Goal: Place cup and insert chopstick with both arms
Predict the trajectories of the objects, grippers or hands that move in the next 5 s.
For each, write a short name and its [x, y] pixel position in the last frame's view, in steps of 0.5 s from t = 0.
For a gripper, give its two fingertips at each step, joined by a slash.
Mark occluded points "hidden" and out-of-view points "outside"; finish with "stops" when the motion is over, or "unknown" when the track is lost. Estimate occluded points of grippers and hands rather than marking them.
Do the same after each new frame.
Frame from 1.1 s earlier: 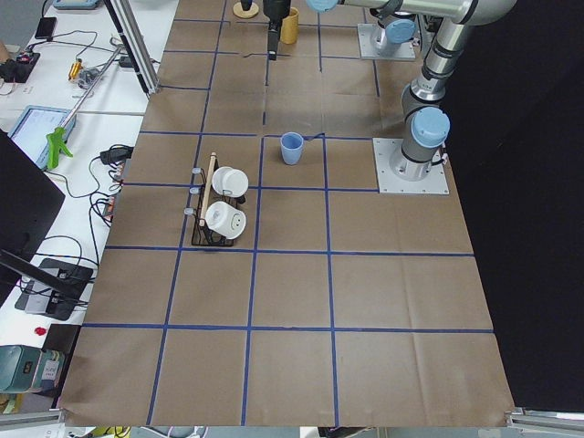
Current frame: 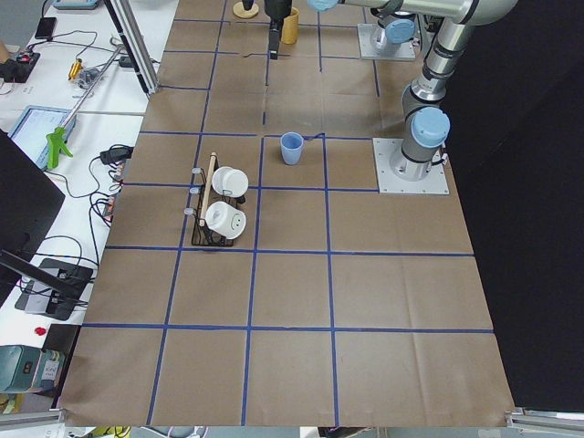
light blue cup: [291, 148] [291, 148] [291, 148] [291, 148] [291, 148] [290, 146] [281, 130] [274, 111] [270, 89] [268, 80] [267, 80]
right gripper: [274, 59]/[275, 53] [283, 86]/[283, 79] [292, 113]/[292, 106] [294, 129]/[294, 122] [292, 136]/[292, 130] [289, 142]/[289, 135] [281, 122]/[281, 117] [274, 102]/[274, 98] [269, 81]/[269, 77] [268, 68]/[268, 64] [268, 62]/[268, 57]

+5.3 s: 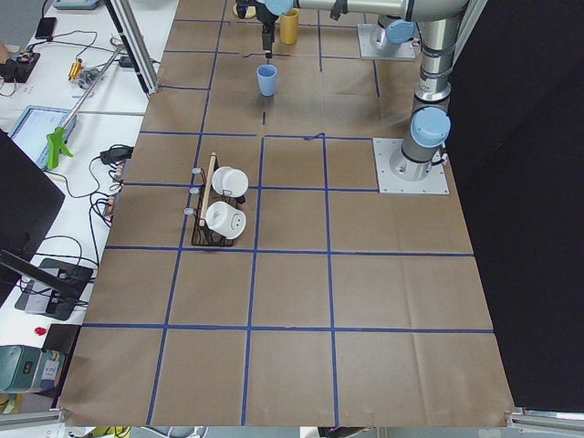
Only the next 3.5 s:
pink chopstick: hidden hidden [250, 44] [252, 51] [256, 63] stops
right gripper: [268, 58]/[268, 53] [273, 62]/[273, 56] [278, 66]/[279, 60] [282, 66]/[283, 60] [286, 64]/[287, 58] stops
left gripper: outside outside [233, 24]/[233, 21] [233, 30]/[234, 26] [234, 42]/[235, 36] [237, 26]/[237, 20] outside outside

